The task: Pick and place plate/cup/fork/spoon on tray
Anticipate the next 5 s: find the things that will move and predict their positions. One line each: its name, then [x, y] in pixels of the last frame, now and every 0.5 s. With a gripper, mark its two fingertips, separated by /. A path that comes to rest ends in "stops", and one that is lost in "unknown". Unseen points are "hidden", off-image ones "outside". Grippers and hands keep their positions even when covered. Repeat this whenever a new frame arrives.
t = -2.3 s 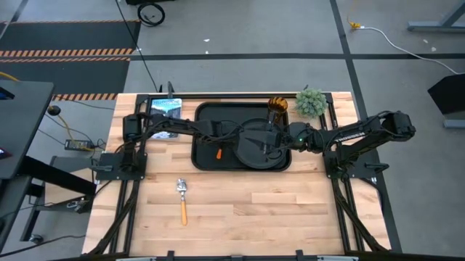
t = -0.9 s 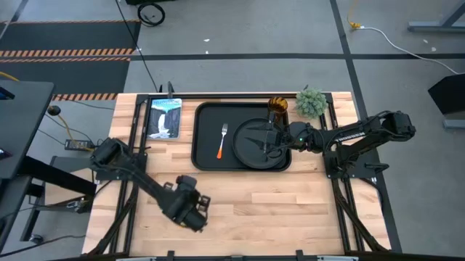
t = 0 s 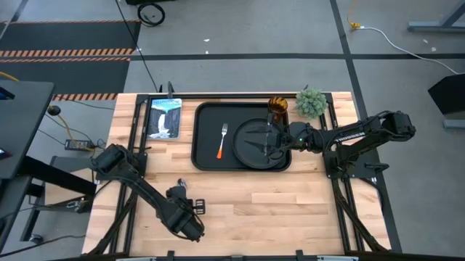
spoon with yellow-orange handle: [182, 202] [183, 202] [183, 202] [183, 200] [184, 192] [189, 177] [201, 153] [207, 141] [207, 138] [207, 134] [207, 131]
robot's left gripper: [182, 206]/[186, 205] [181, 206]/[185, 206] [183, 208]/[187, 207] [182, 206]/[185, 205] [183, 200]/[186, 200] [190, 180]/[193, 180] [200, 157]/[202, 157] [206, 144]/[208, 145] [205, 143]/[207, 143] [206, 134]/[209, 135] [202, 132]/[204, 133]

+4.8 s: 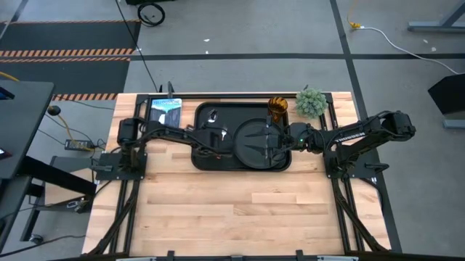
spoon with yellow-orange handle: [207, 131] [208, 131] [209, 132] [209, 133] [209, 136] [208, 140] stops
robot's left gripper: [204, 133]/[206, 134] [207, 132]/[210, 133] [210, 135]/[212, 136] [210, 136]/[212, 137] [210, 141]/[213, 142] [206, 145]/[211, 145] [207, 136]/[212, 140] [209, 137]/[213, 144] [205, 147]/[206, 155] [192, 157]/[192, 164] [181, 160]/[180, 168]
robot's right gripper: [244, 145]/[245, 137] [244, 145]/[245, 136] [244, 144]/[245, 136] [244, 144]/[245, 136] [245, 147]/[245, 139] [245, 150]/[244, 142] [248, 136]/[249, 128] [262, 126]/[263, 119] [280, 119]/[282, 113] [286, 114]/[288, 109] [289, 107]/[292, 103]

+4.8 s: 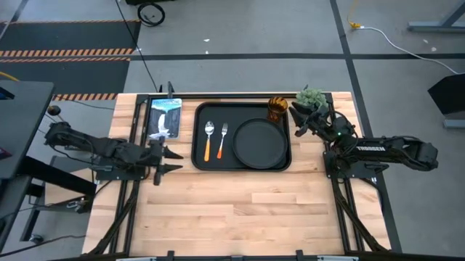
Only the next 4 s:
robot's left gripper: [183, 158]/[183, 166] [179, 163]/[177, 171] [178, 165]/[176, 173] [176, 170]/[172, 178] [174, 170]/[170, 178] [177, 164]/[174, 172] stops

